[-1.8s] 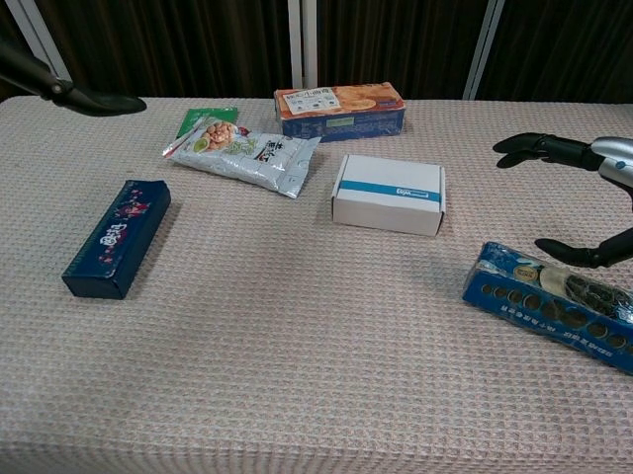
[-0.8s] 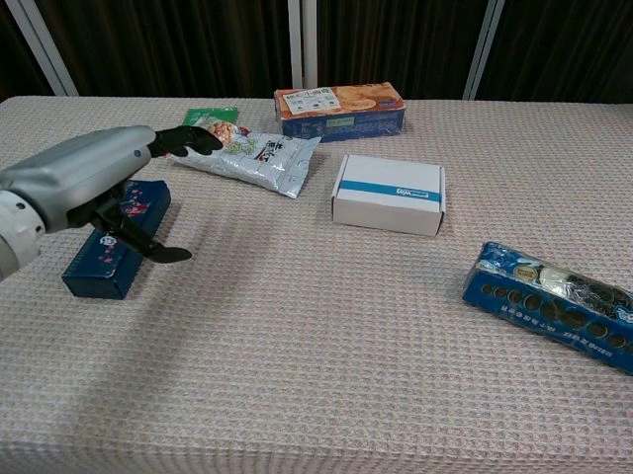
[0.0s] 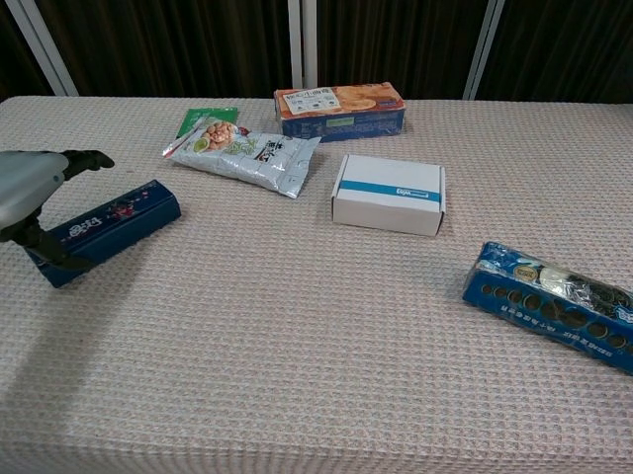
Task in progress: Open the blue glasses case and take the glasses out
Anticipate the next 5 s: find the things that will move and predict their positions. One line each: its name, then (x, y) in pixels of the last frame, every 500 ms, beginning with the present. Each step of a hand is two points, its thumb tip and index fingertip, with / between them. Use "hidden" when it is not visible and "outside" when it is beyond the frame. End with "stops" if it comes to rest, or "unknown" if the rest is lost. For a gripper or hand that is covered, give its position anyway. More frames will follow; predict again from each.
blue glasses case: (103, 233) (110, 215) (117, 207) (117, 207) (116, 206) (112, 204) (115, 200) (115, 200) (128, 211) (125, 230) (122, 238)
left robot hand: (93, 264)/(114, 164) (99, 235)/(122, 164) (124, 218)/(146, 171) (118, 214)/(142, 184) (120, 201)/(142, 185) (114, 176)/(132, 161) (113, 151)/(127, 137) (143, 168)/(153, 186) (159, 198)/(167, 215) (99, 221)/(107, 242) (27, 207)/(44, 227)

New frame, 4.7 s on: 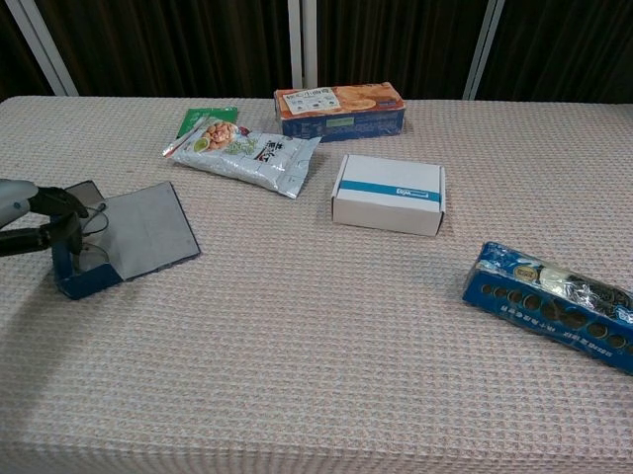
blue glasses case: (122, 238) (122, 238) (151, 239) (182, 252) (188, 255) (175, 254) (147, 239) (140, 235) (139, 235) (133, 234) (135, 220)
thin-framed glasses: (88, 239) (88, 239) (125, 230) (169, 230) (178, 230) (172, 227) (155, 213) (151, 209) (151, 209) (147, 207) (147, 191)
left robot hand: (67, 229)/(76, 253) (0, 193)/(22, 210) (89, 180)/(105, 204) (148, 174)/(159, 190) (150, 213)/(152, 192) (126, 225)/(136, 188) (110, 200)/(121, 167) (139, 196)/(152, 177) (144, 195)/(155, 181) (141, 192)/(152, 184) (139, 176)/(150, 169)

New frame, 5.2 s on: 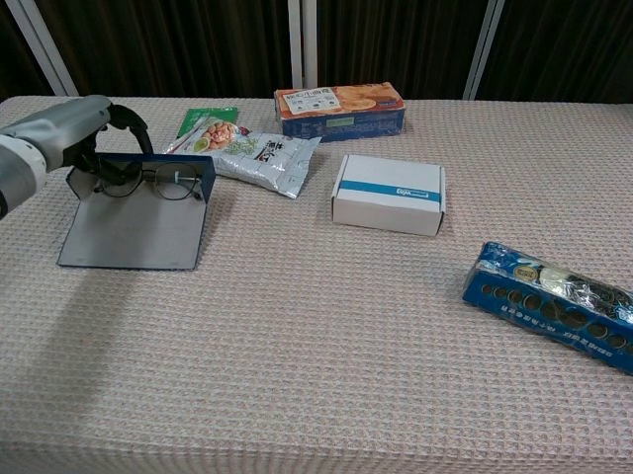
blue glasses case: (137, 210) (137, 196) (154, 194) (164, 198) stops
thin-framed glasses: (148, 181) (142, 172) (148, 220) (148, 237) (147, 237) (147, 237) (146, 236) (143, 233) (141, 248) (190, 301) (283, 301)
left robot hand: (139, 167)/(150, 158) (135, 150)/(145, 140) (150, 150)/(164, 128) (147, 163)/(162, 126) (136, 211)/(152, 181) (140, 239)/(152, 222) (143, 237)/(149, 228) (140, 233)/(142, 230) (130, 245)/(136, 243) (181, 293)/(185, 290) (264, 292)/(302, 236)

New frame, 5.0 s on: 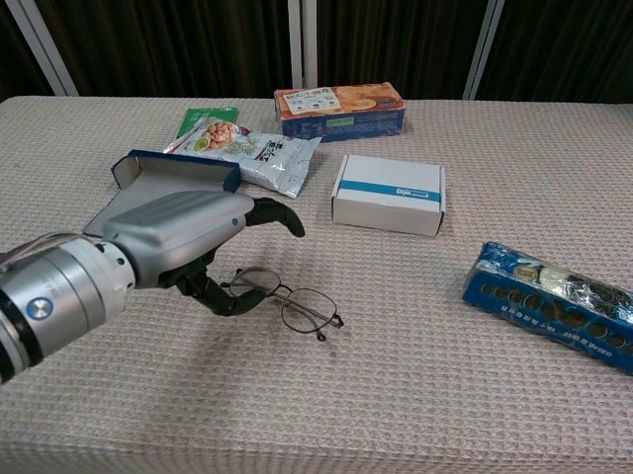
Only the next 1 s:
left robot hand: (264, 292)/(302, 236) (71, 173)/(91, 92) outside

